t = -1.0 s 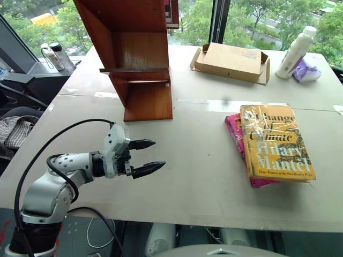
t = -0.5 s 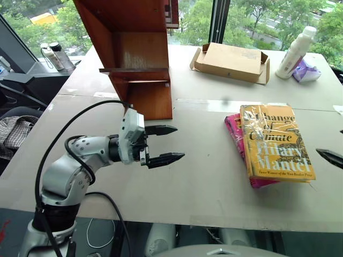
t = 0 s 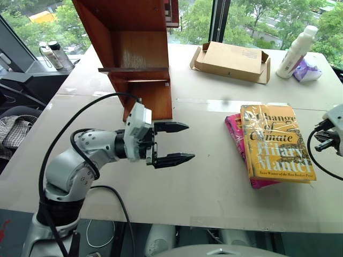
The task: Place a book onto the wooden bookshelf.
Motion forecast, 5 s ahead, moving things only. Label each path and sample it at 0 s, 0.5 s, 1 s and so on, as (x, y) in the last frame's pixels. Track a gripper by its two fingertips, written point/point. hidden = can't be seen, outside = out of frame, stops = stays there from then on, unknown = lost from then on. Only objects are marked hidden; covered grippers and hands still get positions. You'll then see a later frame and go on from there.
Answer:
yellow paperback book: (274, 141) (264, 140) (257, 140) (255, 140) (255, 140) (255, 140) (254, 139) (230, 102) (205, 51) (167, 14) (138, 55)
left gripper: (189, 127)/(195, 155) (190, 132)/(197, 160) (187, 133)/(196, 159) (202, 139)/(205, 139) (209, 136)/(217, 130) (226, 142)/(235, 137) (232, 143)/(238, 139) (207, 113)/(211, 111) (175, 66)/(180, 72) (147, 12)/(150, 22) (129, 47)/(131, 66)
right gripper: (314, 135)/(315, 149) (289, 138)/(290, 152) (282, 139)/(283, 154) (320, 152)/(305, 175) (338, 140)/(327, 166) (326, 132)/(317, 159) (319, 132)/(309, 160) (317, 119)/(306, 144) (319, 96)/(307, 117) (315, 80)/(303, 102) (321, 73)/(308, 99)

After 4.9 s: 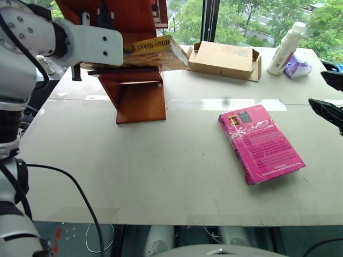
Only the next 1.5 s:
yellow paperback book: (137, 55) (143, 58) (146, 60) (148, 61)
left gripper: (129, 49)/(130, 61) (131, 42)/(132, 87) (142, 84)/(149, 117) (152, 127)/(166, 148)
right gripper: (320, 72)/(308, 99) (322, 74)/(310, 101) (331, 103)/(317, 125) (340, 132)/(324, 150)

